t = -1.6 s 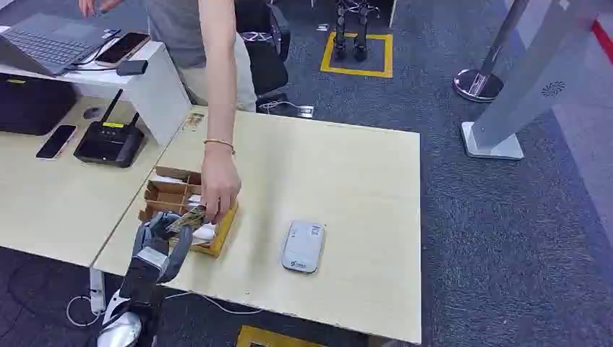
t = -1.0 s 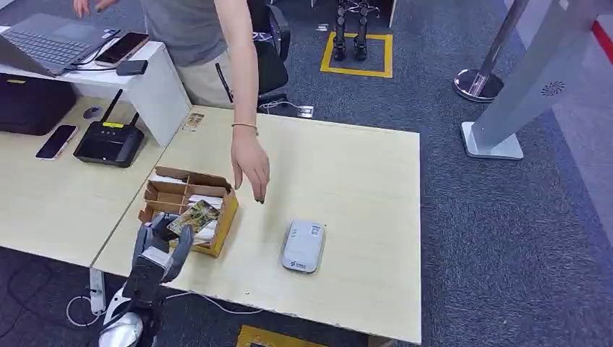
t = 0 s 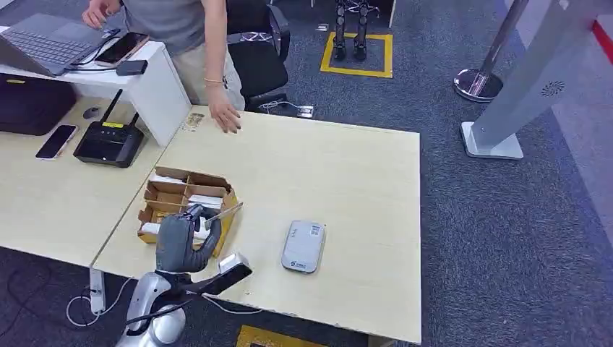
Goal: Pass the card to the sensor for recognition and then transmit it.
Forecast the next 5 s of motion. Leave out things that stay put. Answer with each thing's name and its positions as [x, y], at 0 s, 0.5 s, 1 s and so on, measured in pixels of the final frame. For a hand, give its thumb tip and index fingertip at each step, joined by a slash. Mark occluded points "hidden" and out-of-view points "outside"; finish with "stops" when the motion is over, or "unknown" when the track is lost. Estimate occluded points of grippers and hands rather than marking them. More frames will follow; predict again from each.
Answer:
green and yellow patterned card: [221, 214] [245, 221] [269, 227] [288, 234] [288, 237] [288, 240] [289, 239] [273, 218] [253, 192] [214, 160] [184, 145]
robot hand: [215, 220]/[207, 212] [239, 226]/[235, 218] [263, 233]/[264, 225] [283, 239]/[287, 231] [284, 242]/[288, 234] [284, 245]/[290, 237] [284, 244]/[291, 237] [268, 224]/[274, 217] [246, 198]/[245, 191] [206, 167]/[198, 159] [177, 154]/[168, 145]
human hand on the right: [212, 116]/[226, 131] [211, 116]/[226, 131] [211, 116]/[226, 131] [211, 116]/[226, 131] [211, 116]/[226, 132] [211, 116]/[226, 132] [211, 116]/[226, 132] [211, 116]/[225, 131] [223, 118]/[230, 134] [207, 107]/[197, 112] [190, 104]/[168, 97]
human hand on the left: [103, 21]/[99, 29] [111, 24]/[108, 33] [118, 27]/[118, 38] [124, 30]/[125, 41] outside outside outside outside outside outside outside

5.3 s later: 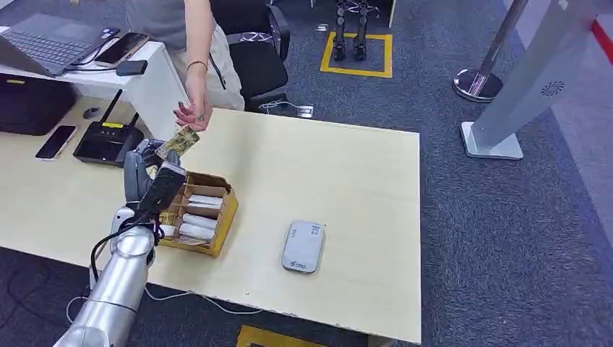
green and yellow patterned card: [177, 144] [173, 145] [199, 135] [225, 126] [233, 126] stops
robot hand: [170, 153]/[161, 145] [167, 155]/[155, 146] [168, 172]/[139, 143] [169, 189]/[122, 140] [134, 214]/[82, 161] [125, 232]/[93, 178] [138, 245]/[127, 190] [155, 255]/[150, 202] [169, 256]/[168, 204] [179, 257]/[178, 205] [187, 256]/[187, 208]
human hand on the right: [199, 118]/[179, 108] [186, 135]/[177, 127] [206, 126]/[204, 123] [226, 118]/[230, 118] [234, 115]/[241, 116] [216, 117]/[233, 130] [216, 117]/[231, 132] stops
human hand on the left: outside outside outside [88, 6]/[78, 11] [91, 7]/[82, 12] [99, 12]/[94, 20] [127, 25]/[127, 36] [126, 29]/[125, 41] [125, 30]/[124, 42] [124, 30]/[123, 43] [120, 26]/[116, 37]

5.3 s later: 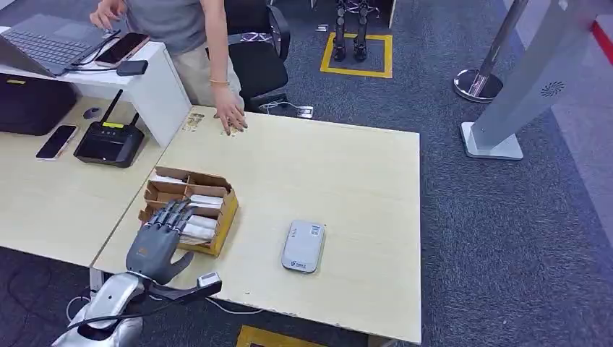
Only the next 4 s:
beige patterned card: [192, 241] [192, 240] [192, 238] [188, 226] [186, 193] [177, 166] [176, 160] [192, 147] [212, 131]
robot hand: [191, 254]/[192, 210] [189, 250]/[191, 219] [188, 246]/[191, 228] [184, 233]/[187, 223] [180, 199]/[182, 188] [175, 172]/[176, 160] [173, 165]/[175, 152] [180, 172]/[167, 139] [189, 180]/[157, 123]
human hand on the right: [215, 117]/[229, 134] [206, 122]/[223, 139] [198, 127]/[217, 144] [190, 127]/[212, 147] [188, 117]/[200, 148] [182, 140]/[197, 165] [182, 152]/[187, 161] [198, 142]/[202, 146] [217, 127]/[223, 129]
human hand on the left: [115, 18]/[108, 28] [118, 12]/[108, 19] [121, 6]/[108, 9] [122, 5]/[109, 6] [153, 2]/[154, 7] [161, 0]/[166, 6] [159, 0]/[166, 7] [156, 0]/[162, 6] [151, 0]/[158, 4]

